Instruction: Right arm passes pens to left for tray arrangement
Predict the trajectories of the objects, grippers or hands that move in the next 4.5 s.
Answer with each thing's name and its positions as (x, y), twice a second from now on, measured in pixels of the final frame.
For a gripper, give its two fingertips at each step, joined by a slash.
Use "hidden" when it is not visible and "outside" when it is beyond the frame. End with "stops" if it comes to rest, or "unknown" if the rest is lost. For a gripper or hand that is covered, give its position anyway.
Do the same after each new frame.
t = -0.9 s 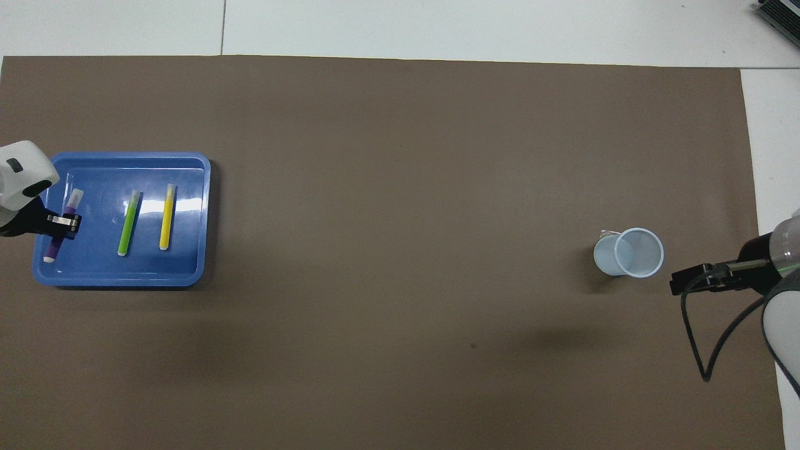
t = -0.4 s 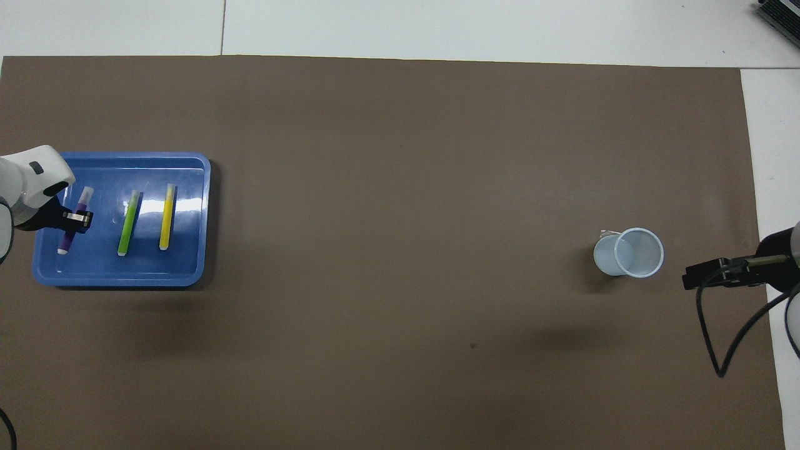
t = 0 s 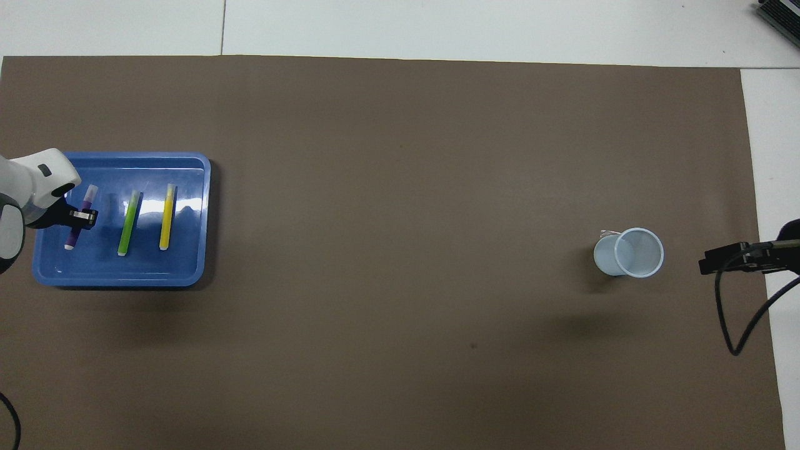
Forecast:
robot's left gripper: (83, 223)/(72, 222) (91, 221)/(81, 219) (102, 220)/(70, 214) (102, 218)/(53, 209) (97, 206)/(46, 200) (118, 195)/(61, 195) (133, 186)/(72, 193) (94, 205)/(22, 214) (52, 228)/outside (76, 217)/(3, 222)
robot's right gripper: (760, 267)/(703, 268) (778, 254)/(720, 256) outside/(756, 242) outside/(784, 244) outside/(775, 237) outside/(727, 225) (756, 214)/(688, 224) (752, 219)/(683, 232) (750, 226)/(681, 239) (778, 229)/(708, 238)

